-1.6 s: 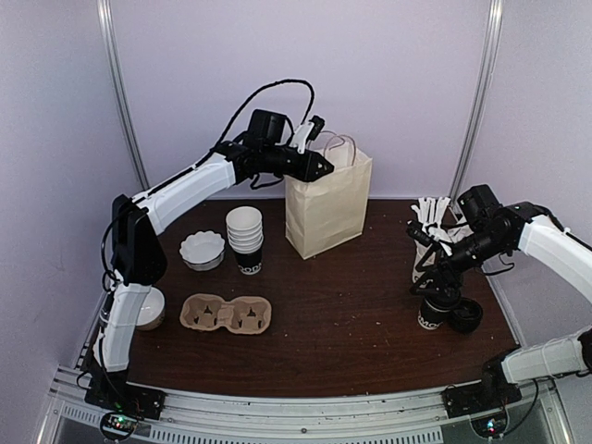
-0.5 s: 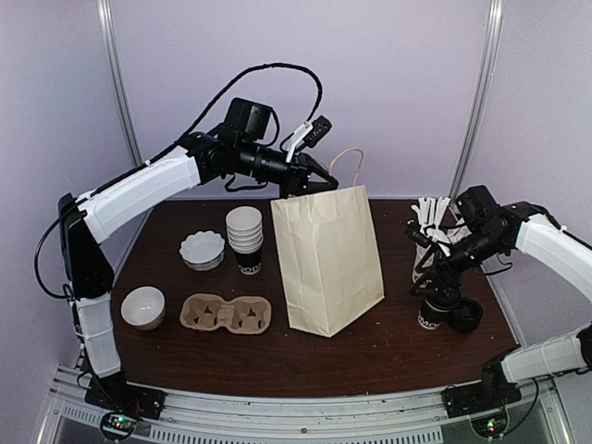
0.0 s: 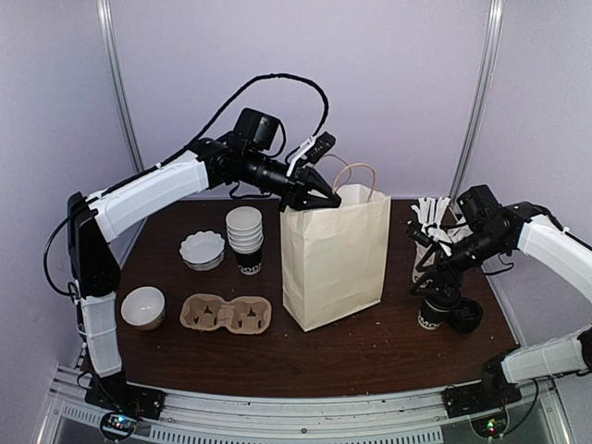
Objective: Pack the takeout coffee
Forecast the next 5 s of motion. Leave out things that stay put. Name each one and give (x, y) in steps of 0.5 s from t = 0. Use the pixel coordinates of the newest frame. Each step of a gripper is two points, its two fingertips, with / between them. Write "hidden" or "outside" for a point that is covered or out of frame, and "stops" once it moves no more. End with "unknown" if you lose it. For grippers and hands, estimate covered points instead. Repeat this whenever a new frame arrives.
cream paper bag: (335, 255) (335, 259) (335, 263) (335, 266) (332, 256) (329, 245) (325, 248) (314, 253) (316, 249) stops
robot's left gripper: (339, 204)/(339, 205) (315, 211)/(312, 229) (297, 188)/(306, 207) (311, 218)/(313, 221) (308, 196)/(308, 196) (310, 199)/(310, 199) (305, 195)/(305, 195) (304, 198)/(307, 201) (297, 182)/(306, 193) (215, 219)/(228, 232) (193, 291)/(205, 298)
robot's right gripper: (411, 292)/(418, 270) (411, 292)/(417, 270) (410, 294)/(415, 273) (411, 293)/(416, 271) (411, 293)/(416, 271) (411, 293)/(416, 271) (404, 272)/(410, 250) (384, 290)/(386, 265) (386, 290)/(387, 263) (399, 296)/(400, 265) (397, 303)/(398, 273)

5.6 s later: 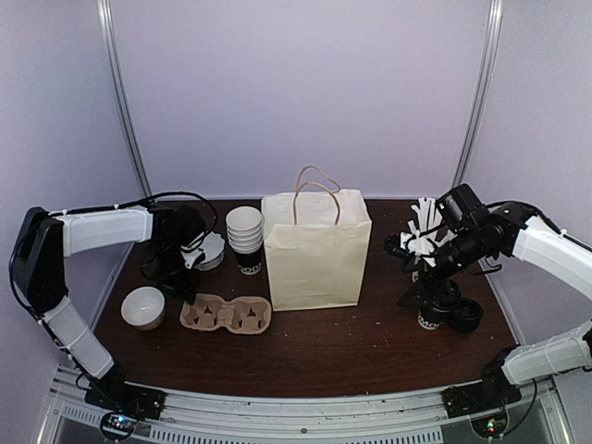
cream paper bag: (316, 249) (319, 248) (321, 248) (322, 248) (327, 247) (350, 243) stops
brown cardboard cup carrier: (226, 314) (234, 318) (242, 323) (248, 328) (309, 335) (346, 337) stops
robot's left gripper: (178, 297)/(193, 303) (187, 301)/(192, 302) (204, 298)/(206, 299) (206, 306)/(208, 306) (273, 324)/(274, 324) (288, 319)/(303, 320) (247, 276)/(268, 289) (204, 234)/(226, 247) (205, 232)/(226, 244) (208, 234)/(228, 246) (210, 236)/(230, 248)
robot's right gripper: (398, 304)/(400, 272) (398, 304)/(400, 273) (399, 301)/(402, 271) (401, 297)/(403, 267) (408, 297)/(408, 267) (405, 300)/(405, 269) (372, 329)/(366, 297) (353, 349)/(347, 324) (349, 349)/(345, 328) (346, 345)/(342, 323) (346, 341)/(343, 323)

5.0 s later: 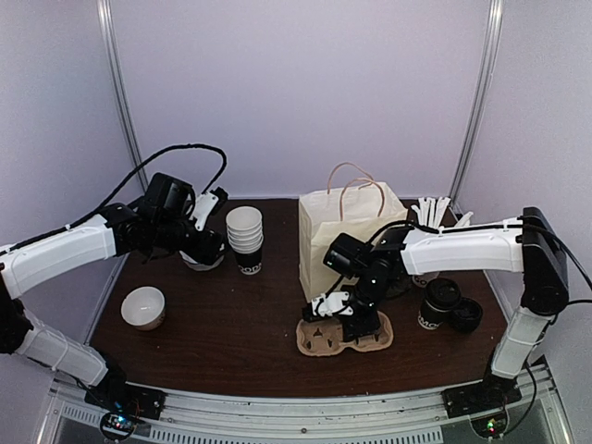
cream paper bag: (350, 243) (350, 243) (350, 243) (350, 243) (350, 243) (350, 243) (347, 245) (332, 249) (316, 258) (316, 275) (316, 284)
brown cardboard cup carrier: (345, 334) (345, 334) (349, 331) (354, 326) (367, 330) (371, 332) (376, 318) (382, 266) (377, 204) (348, 201) (323, 219)
robot's left gripper: (210, 235)/(230, 248) (211, 237)/(230, 249) (212, 238)/(231, 251) (229, 220)/(246, 230) (295, 176)/(313, 184) (325, 191)/(331, 194) (333, 190)/(333, 190) (301, 197)/(301, 197) (299, 211)/(299, 211) (294, 222)/(294, 222) (299, 231)/(299, 232)
robot's right gripper: (346, 341)/(343, 323) (345, 342)/(342, 324) (344, 343)/(342, 328) (351, 334)/(349, 323) (366, 336)/(364, 326) (371, 339)/(368, 329) (373, 326)/(370, 314) (384, 275)/(379, 261) (394, 210)/(387, 194) (352, 204)/(348, 189) (324, 224)/(321, 212)

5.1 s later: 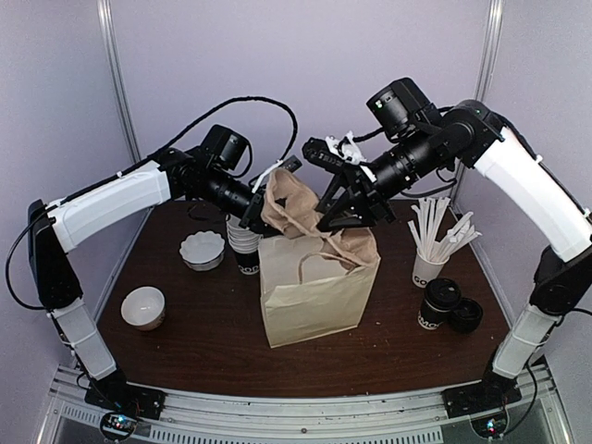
cream paper bag: (315, 286) (315, 286) (320, 288) (327, 297) (333, 305) (334, 307) (335, 308) (337, 311) (341, 313) (342, 311) (344, 308)
brown cardboard cup carrier: (318, 223) (312, 227) (311, 231) (316, 243) (321, 247) (323, 250) (326, 253) (332, 261) (340, 268) (341, 254) (342, 257)
robot's left gripper: (299, 230)/(300, 232) (299, 229)/(299, 229) (302, 231)/(302, 231) (304, 235)/(304, 235) (309, 250)/(310, 252) (276, 207)/(282, 221) (244, 209)/(254, 223) (237, 212)/(246, 226) (245, 232)/(256, 251) (258, 284)/(269, 317) (295, 288)/(323, 336)
robot's right gripper: (321, 227)/(319, 214) (312, 233)/(309, 221) (310, 240)/(307, 226) (313, 245)/(309, 232) (321, 254)/(316, 240) (325, 251)/(320, 237) (326, 251)/(321, 236) (335, 271)/(328, 258) (341, 275)/(334, 262) (347, 253)/(340, 239) (346, 260)/(341, 246)

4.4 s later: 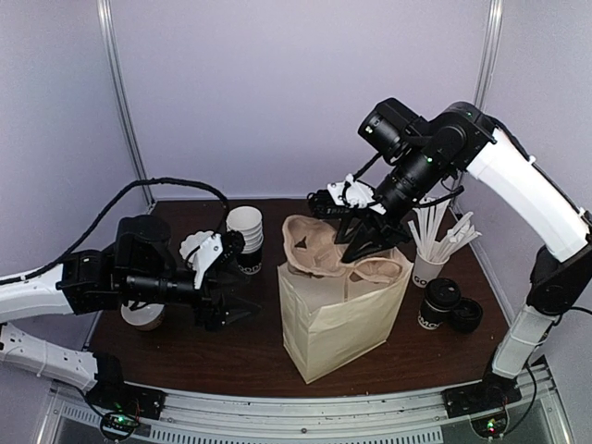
cream paper bag: (341, 312) (344, 308) (346, 305) (347, 301) (346, 298) (346, 295) (344, 292) (345, 294) (345, 299) (344, 300) (313, 274)
brown cardboard cup carrier: (340, 253) (342, 257) (343, 260) (341, 259) (335, 252) (335, 255) (334, 272) (334, 281) (333, 287) (332, 289) (314, 273)
robot's left gripper: (248, 278)/(259, 308) (297, 296)/(317, 338) (268, 267)/(307, 307) (262, 268)/(302, 304) (255, 268)/(294, 302) (265, 275)/(301, 310) (261, 273)/(297, 307) (246, 168)/(283, 198) (316, 228)/(332, 264) (342, 231)/(342, 231) (336, 211)/(336, 211)
robot's right gripper: (346, 259)/(339, 245) (346, 257)/(340, 243) (347, 262)/(341, 248) (344, 267)/(339, 254) (339, 248)/(335, 236) (339, 233)/(334, 220) (341, 248)/(336, 233) (369, 272)/(358, 243) (382, 304)/(368, 277) (390, 313)/(375, 286) (372, 266)/(362, 238)

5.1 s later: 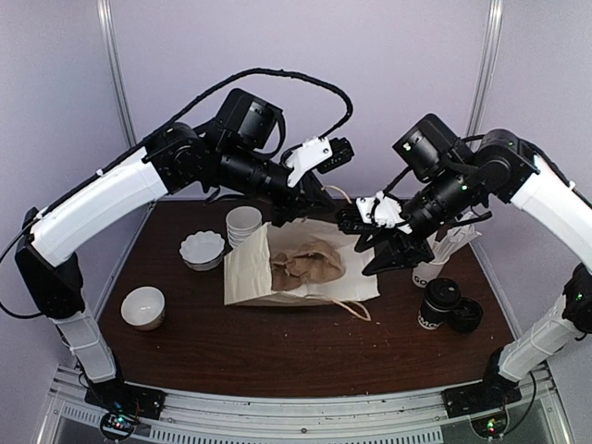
cream paper bag: (302, 265) (291, 282) (287, 292) (288, 296) (286, 297) (287, 296) (290, 294) (290, 289) (293, 270) (297, 241) (292, 251)
brown cardboard cup carrier: (307, 267) (305, 275) (302, 282) (298, 287) (295, 291) (294, 289) (297, 280) (296, 275) (293, 259) (293, 234) (296, 235)
robot's left gripper: (334, 209)/(334, 209) (328, 244)/(328, 244) (317, 235)/(317, 235) (313, 244)/(314, 245) (287, 227)/(301, 249) (269, 236)/(284, 265) (272, 241)/(285, 271) (272, 240)/(287, 268) (267, 227)/(286, 250) (258, 210)/(270, 220) (260, 198)/(278, 213)
robot's right gripper: (365, 273)/(358, 250) (342, 293)/(336, 269) (354, 294)/(343, 262) (342, 262)/(338, 246) (327, 285)/(324, 270) (317, 290)/(318, 270) (315, 276)/(320, 254) (310, 266)/(311, 262) (312, 246)/(312, 246) (322, 209)/(322, 209) (327, 201)/(327, 201)

